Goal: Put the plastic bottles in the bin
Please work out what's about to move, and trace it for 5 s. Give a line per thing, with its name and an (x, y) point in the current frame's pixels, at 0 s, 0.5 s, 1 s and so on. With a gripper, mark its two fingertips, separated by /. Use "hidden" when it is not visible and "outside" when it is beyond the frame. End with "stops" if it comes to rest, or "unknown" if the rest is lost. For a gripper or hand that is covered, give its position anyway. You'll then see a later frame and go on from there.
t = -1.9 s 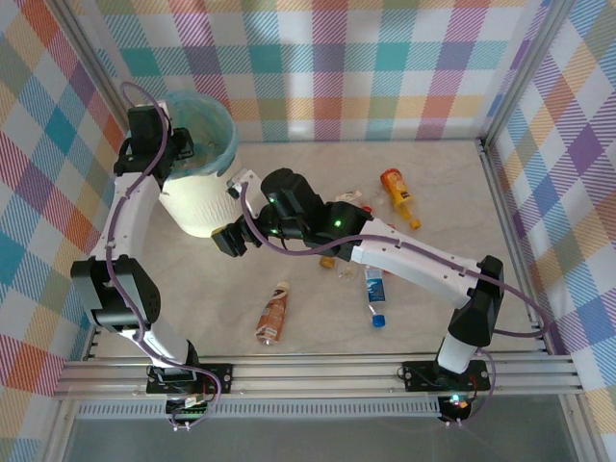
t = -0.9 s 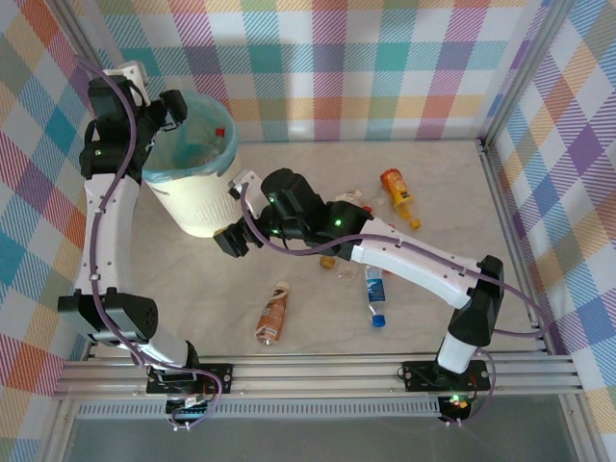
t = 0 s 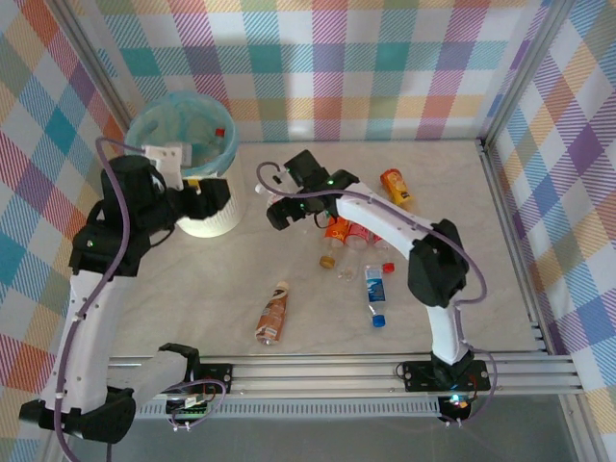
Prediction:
clear bottle with white cap: (278, 212) (278, 212) (277, 211) (279, 198) (286, 191) (300, 205) (304, 215) (299, 221) (294, 221) (280, 210) (239, 172)
robot's left gripper: (202, 182)/(227, 182) (205, 212)/(230, 213) (207, 212)/(232, 212) (205, 214)/(230, 213) (208, 203)/(231, 200) (250, 189)/(272, 188) (261, 185)/(281, 183) (261, 180)/(282, 177) (269, 178)/(278, 176) (257, 171)/(266, 169) (190, 122)/(203, 120)
robot's right gripper: (276, 217)/(303, 200) (278, 226)/(302, 207) (285, 236)/(303, 222) (284, 228)/(298, 218) (300, 225)/(315, 216) (316, 241)/(329, 230) (309, 255)/(319, 242) (306, 261)/(313, 247) (305, 263)/(312, 248) (301, 265)/(312, 240) (300, 255)/(312, 228)

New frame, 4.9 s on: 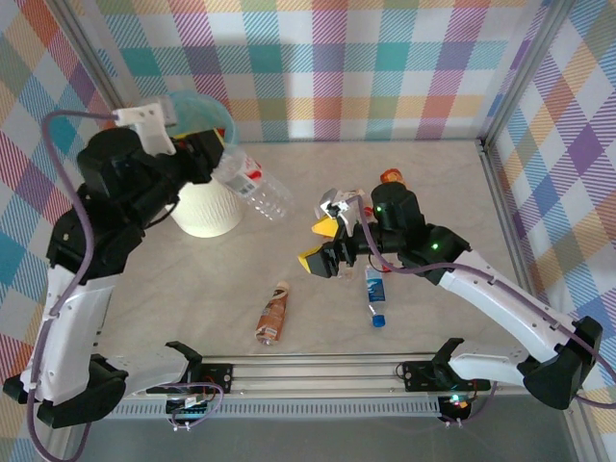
clear bottle with white cap: (248, 179) (182, 132) (163, 157) (166, 166) (165, 165) hidden hidden hidden (165, 165) stops
robot's left gripper: (204, 134)/(217, 132) (135, 80)/(152, 77) (120, 118)/(133, 114) (142, 143)/(154, 140) (142, 128)/(158, 124) (143, 122)/(157, 118) (186, 117)/(205, 116) (263, 184)/(283, 190) (258, 198)/(279, 204) (252, 200)/(275, 206) (249, 201)/(273, 207)
robot's right gripper: (300, 257)/(312, 231) (296, 249)/(309, 222) (296, 251)/(309, 224) (293, 254)/(305, 227) (293, 254)/(305, 227) (292, 252)/(305, 225) (314, 232)/(342, 220) (341, 246)/(367, 245) (347, 249)/(371, 249) (346, 250)/(369, 252) (343, 248)/(364, 250)

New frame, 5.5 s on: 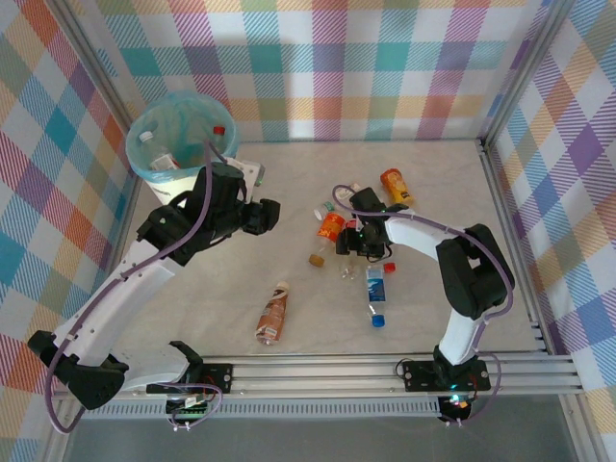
cola bottle with red label: (353, 241) (353, 234) (354, 226) (341, 216) (327, 224) (318, 233) (290, 198) (226, 144) (168, 125) (176, 140) (181, 148)
robot's left gripper: (250, 200)/(274, 207) (249, 195)/(274, 201) (252, 191)/(277, 197) (277, 184)/(301, 187) (290, 184)/(311, 185) (297, 183)/(308, 183) (289, 172)/(299, 171) (137, 83)/(150, 77) (115, 84)/(127, 78) (141, 99)/(152, 95) (144, 109)/(155, 106)
robot's right gripper: (342, 250)/(363, 252) (344, 245)/(361, 247) (348, 238)/(364, 240) (336, 234)/(349, 230) (325, 248)/(334, 238) (319, 258)/(327, 245) (316, 258)/(331, 236) (305, 246)/(322, 219) (268, 263)/(281, 232) (268, 266)/(280, 234) (265, 271)/(276, 242)

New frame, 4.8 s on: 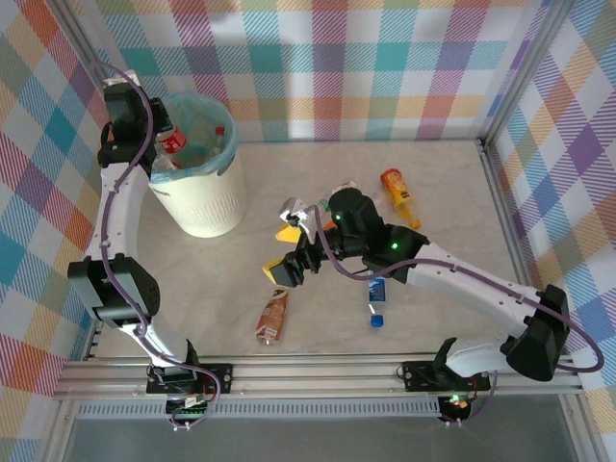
white bin with blue liner: (188, 164) (191, 165) (195, 167) (202, 169) stops
clear bottle with red cap: (212, 154) (214, 156) (218, 158) (225, 160) (228, 160) (224, 158) (224, 158) (224, 159) stops
clear bottle with white cap: (166, 167) (169, 167) (172, 168) (179, 171) (181, 173) (178, 172) (180, 174) (184, 176) (184, 176) hidden (185, 174)
cola bottle with red label: (181, 149) (180, 145) (183, 143) (191, 153) (194, 158) (191, 149) (201, 153) (216, 169) (213, 172) (209, 175) (210, 176)
robot's left gripper: (145, 110)/(156, 106) (134, 114)/(144, 109) (138, 109)/(147, 102) (155, 129)/(165, 123) (158, 131)/(172, 125) (152, 111)/(160, 108) (168, 122)/(177, 118) (194, 137)/(203, 135) (194, 137)/(203, 136) (193, 149)/(202, 148) (174, 132)/(205, 126)
robot's right gripper: (265, 269)/(276, 239) (265, 272)/(276, 242) (265, 273)/(276, 243) (263, 276)/(273, 247) (261, 276)/(271, 247) (260, 279)/(271, 251) (259, 282)/(269, 253) (258, 283)/(268, 255) stops

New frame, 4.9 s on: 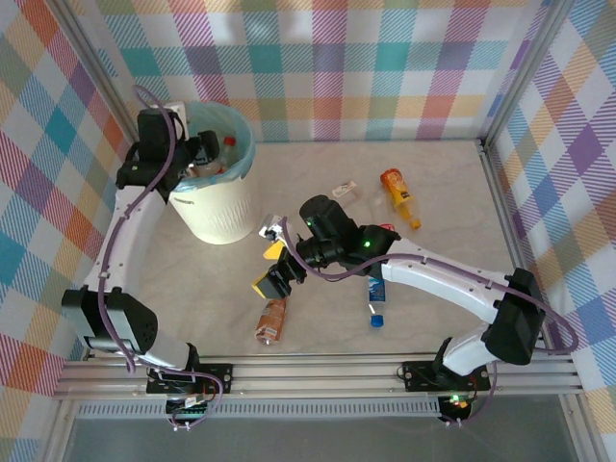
red-capped bottle with red and white label: (385, 233) (385, 233) (385, 233) (385, 233) (385, 233) (385, 233) (385, 233) (385, 232) (378, 229) (357, 226) (342, 225)
robot's left gripper: (184, 143)/(209, 139) (139, 117)/(173, 108) (198, 153)/(224, 151) (294, 190)/(318, 201) (308, 210)/(334, 221) (307, 215)/(333, 226) (307, 214)/(333, 224) (306, 212)/(333, 222) (305, 201)/(334, 211) (304, 174)/(339, 184) (318, 177)/(346, 187)
robot's right gripper: (254, 286)/(265, 258) (256, 273)/(271, 245) (344, 217)/(378, 207) (379, 226)/(411, 228) (377, 234)/(403, 237) (375, 237)/(397, 239) (375, 237)/(395, 238) (375, 241)/(394, 242) (381, 218)/(400, 219) (355, 232)/(366, 222) (336, 254)/(342, 237)

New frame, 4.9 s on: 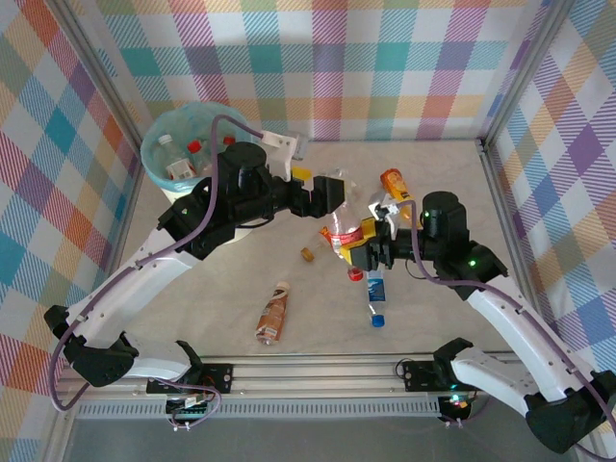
cola bottle with red label: (211, 177) (211, 177) (211, 177) (211, 177) (211, 177) (214, 174) (218, 171) (219, 170) stops
red-capped bottle with red and white label: (344, 223) (338, 228) (275, 180) (203, 132) (153, 109) (168, 129) (185, 150) (189, 157) (189, 159) (190, 160) (194, 166)
robot's left gripper: (312, 175)/(345, 185) (324, 180)/(344, 187) (285, 159)/(307, 162) (143, 85)/(173, 78) (101, 73)/(128, 62) (120, 82)/(143, 72) (149, 115)/(170, 109) (155, 109)/(178, 106) (157, 113)/(179, 109) (160, 116)/(183, 113) (169, 119)/(191, 117)
robot's right gripper: (341, 249)/(348, 234) (335, 254)/(342, 236) (334, 246)/(345, 221) (333, 239)/(345, 213) (301, 243)/(312, 216) (256, 242)/(267, 216) (255, 244)/(265, 218) (253, 249)/(264, 223) (255, 252)/(265, 226) stops

